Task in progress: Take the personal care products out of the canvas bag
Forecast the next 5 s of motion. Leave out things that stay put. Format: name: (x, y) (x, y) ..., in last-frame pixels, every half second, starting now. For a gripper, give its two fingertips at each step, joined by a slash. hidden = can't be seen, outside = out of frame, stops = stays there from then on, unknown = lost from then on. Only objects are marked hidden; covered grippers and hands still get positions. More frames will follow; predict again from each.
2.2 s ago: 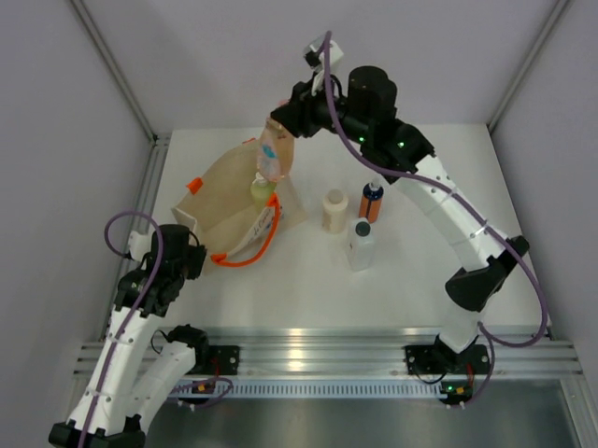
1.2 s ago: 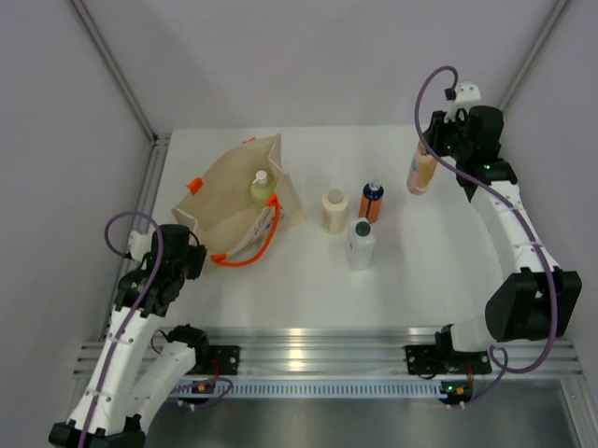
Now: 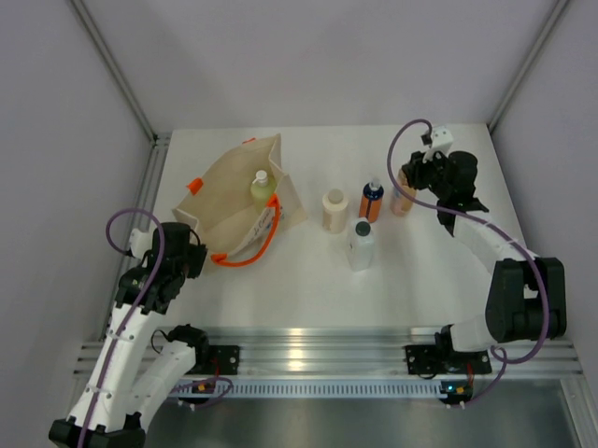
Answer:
robot's right gripper: (404, 165)/(413, 162) (401, 161)/(419, 156) (354, 132)/(379, 121) (229, 187)/(246, 173) (233, 184)/(255, 177) (245, 172)/(266, 169) (252, 173)/(272, 171) (256, 176)/(270, 174) (260, 179)/(270, 177) (261, 182)/(270, 179) (257, 192)/(265, 186)

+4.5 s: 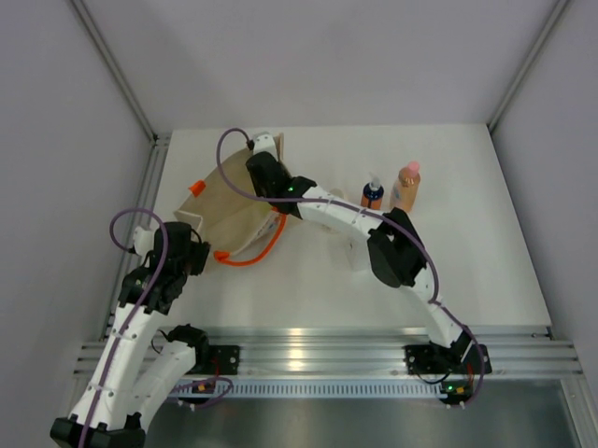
pale green pump bottle: hidden (265, 199) (257, 198) (248, 195) (256, 179) (290, 162) (364, 162) (408, 204) (403, 236) (398, 245) (398, 245)
robot's left gripper: (207, 247)/(208, 246) (207, 247)/(207, 246) (207, 247)/(207, 246) (207, 247)/(208, 246) (202, 253)/(209, 234) (191, 244)/(204, 211) (150, 207)/(177, 179) (137, 201)/(172, 178) (137, 203)/(174, 181) (144, 207)/(180, 186) (145, 208)/(182, 187)
robot's right gripper: (261, 182)/(270, 179) (257, 192)/(265, 186) (247, 195)/(254, 188) (236, 184)/(243, 176) (236, 166)/(243, 158) (269, 133)/(278, 124) (366, 125)/(378, 119) (409, 178)/(420, 175) (401, 217)/(412, 214) (398, 225)/(408, 223) (389, 207)/(425, 199)

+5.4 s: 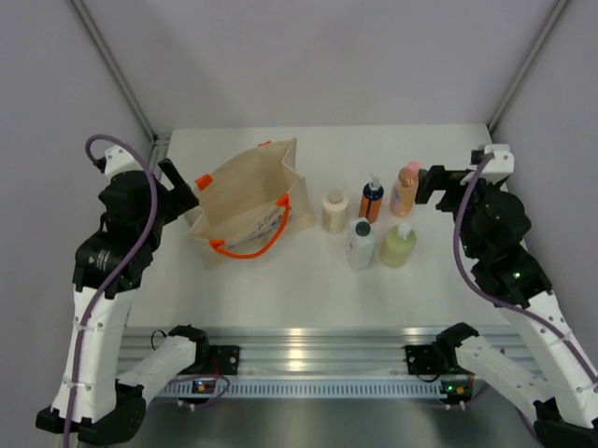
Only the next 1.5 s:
robot's left gripper: (148, 206)/(186, 187) (135, 224)/(176, 206) (129, 252)/(171, 237) (134, 256)/(176, 242)
robot's right gripper: (424, 169)/(468, 169) (472, 203)/(523, 209) (495, 243)/(548, 250) (484, 244)/(535, 251)

